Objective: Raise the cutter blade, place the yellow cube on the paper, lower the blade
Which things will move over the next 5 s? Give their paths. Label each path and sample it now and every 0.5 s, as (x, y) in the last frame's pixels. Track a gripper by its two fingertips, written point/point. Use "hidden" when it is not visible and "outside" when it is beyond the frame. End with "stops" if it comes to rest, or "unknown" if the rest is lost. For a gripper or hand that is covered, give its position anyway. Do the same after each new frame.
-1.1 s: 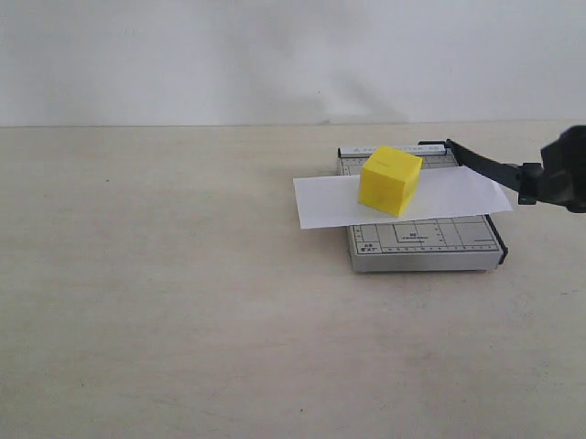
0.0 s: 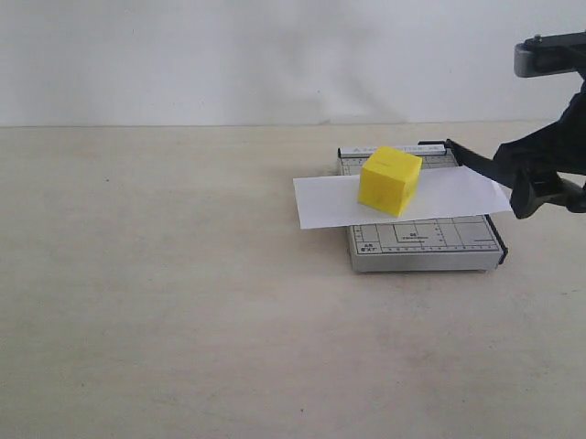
black paper cutter blade arm with handle: (524, 180) (524, 180) (521, 203) (517, 223) (514, 241) stops
robot's right gripper: (541, 187)/outside (567, 187)/outside (568, 220)/outside (550, 271)/(573, 268) (544, 285)/(567, 284) (542, 286)/(564, 284) (527, 282)/outside outside outside outside outside

